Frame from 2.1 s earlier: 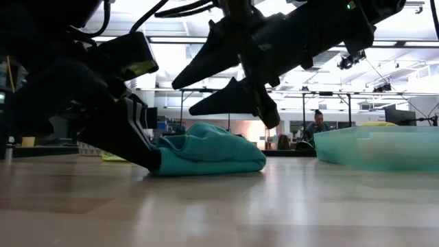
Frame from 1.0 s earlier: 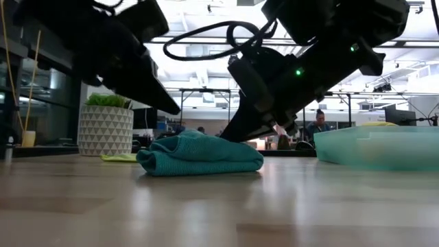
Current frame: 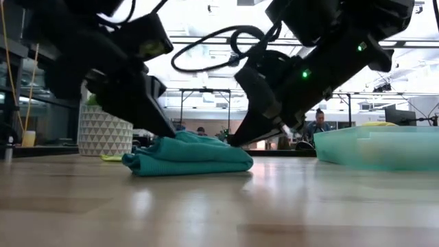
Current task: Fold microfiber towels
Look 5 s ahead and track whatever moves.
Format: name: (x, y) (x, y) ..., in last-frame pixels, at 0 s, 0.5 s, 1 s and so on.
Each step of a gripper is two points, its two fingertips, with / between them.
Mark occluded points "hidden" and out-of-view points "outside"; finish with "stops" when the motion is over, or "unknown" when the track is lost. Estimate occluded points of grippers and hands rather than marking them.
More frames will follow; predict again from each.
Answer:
teal microfiber towel: (188, 156) (188, 156) (185, 156) (187, 157) (187, 157) (243, 152) (308, 134) (346, 126) (378, 129) (397, 135) (399, 146)
robot's left gripper: (172, 120)/(172, 120) (160, 111)/(160, 111) (146, 150)/(146, 150) (147, 158)/(147, 158) (145, 160)/(145, 160) (141, 113)/(141, 113) (159, 36)/(159, 36) (161, 49)/(161, 49) stops
robot's right gripper: (231, 145)/(231, 145) (233, 132)/(233, 132) (228, 127)/(232, 129) (222, 150)/(240, 164) (216, 160)/(230, 171) (258, 165)/(258, 165) (333, 112)/(333, 112) (374, 102)/(374, 102) (404, 107)/(404, 107) (438, 133)/(438, 133) (432, 138)/(435, 137)

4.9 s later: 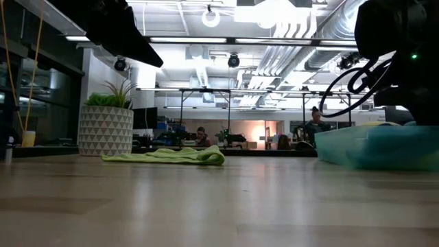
teal microfiber towel: (399, 146) (399, 147) (399, 149) (398, 148) (389, 144) (379, 139) (379, 142) (381, 146) stops
robot's right gripper: (432, 137)/(434, 137) (431, 134)/outside (399, 130)/(411, 126) (384, 136)/(391, 134) (307, 68)/(312, 70) (352, 95)/(358, 94) (400, 105)/(407, 103) (369, 102)/(375, 100) (372, 125)/(374, 120) (363, 133)/(356, 129) (363, 153)/(354, 146)

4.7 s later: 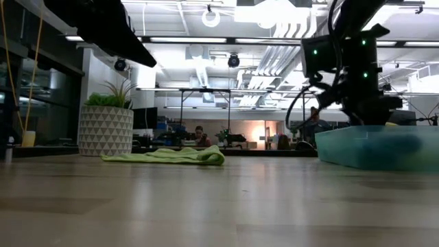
teal microfiber towel: (381, 147) (379, 147) (382, 141) (387, 131) (394, 124) (403, 136) (405, 147) stops
robot's right gripper: (369, 145)/(359, 139) (363, 154)/(356, 149) (351, 133)/(351, 133) (370, 104)/(370, 104) (401, 88)/(401, 88) (424, 123)/(425, 123) (433, 141)/(434, 141) (433, 142)/outside (395, 109)/(415, 104) (402, 132)/(408, 131) (374, 129)/(376, 129)

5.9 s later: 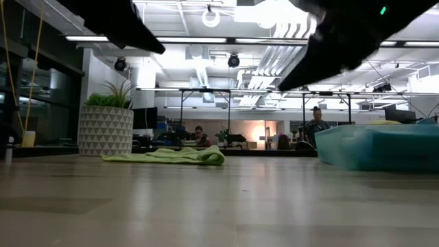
robot's left gripper: (163, 35)/(163, 35) (172, 53)/(172, 53) (152, 117)/(158, 118) (150, 133)/(158, 137) (145, 141)/(155, 143) (147, 140)/(152, 143) (138, 142)/(137, 145) (143, 144)/(143, 147) (149, 136)/(149, 137) (155, 131)/(155, 131) (139, 137)/(138, 141)
robot's right gripper: (278, 87)/(278, 88) (256, 104)/(256, 104) stops

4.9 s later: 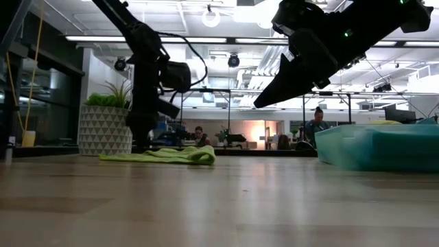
lime green microfiber towel: (162, 156) (162, 156) (162, 156) (162, 156) (162, 156) (162, 156) (162, 156) (161, 156) (159, 156) (167, 153) (174, 150)
robot's left gripper: (140, 137)/(138, 140) (145, 139)/(145, 142) (143, 139)/(141, 141) (140, 145)/(138, 148) (145, 141)/(143, 143) (143, 140)/(141, 143) (145, 141)/(144, 143) (143, 145)/(141, 148) (143, 145)/(142, 145) (155, 132)/(155, 132) (204, 110)/(204, 110)
robot's right gripper: (255, 105)/(255, 105) (255, 105)/(255, 105) (255, 105)/(255, 105) (255, 106)/(255, 106) (255, 106)/(255, 106) (255, 106)/(255, 106) (255, 106)/(255, 107) (255, 107)/(255, 107) (255, 106)/(255, 107) (255, 106)/(255, 107) (252, 83)/(253, 83)

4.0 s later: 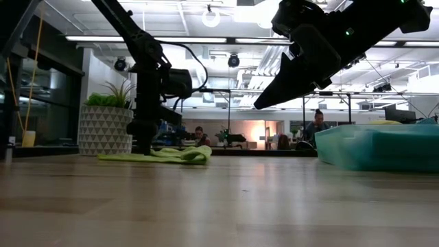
lime green microfiber towel: (159, 156) (167, 153) (174, 150) (181, 145) (139, 158) (119, 172) (123, 176) (123, 180) (131, 178) (139, 176) (144, 177)
robot's left gripper: (143, 145)/(142, 145) (155, 132)/(155, 132) (204, 110)/(204, 110) (223, 89)/(223, 89) (45, 86)/(45, 86) outside outside outside outside (39, 154)/outside (83, 147)/(73, 153)
robot's right gripper: (255, 106)/(255, 107) (255, 106)/(255, 107) (252, 83)/(253, 83) (269, 45)/(270, 46) (269, 51)/(269, 51) (253, 88)/(253, 88) (242, 133)/(243, 133) (250, 163)/(250, 163) (279, 180)/(278, 180) (303, 186)/(301, 186) (341, 177)/(337, 176)

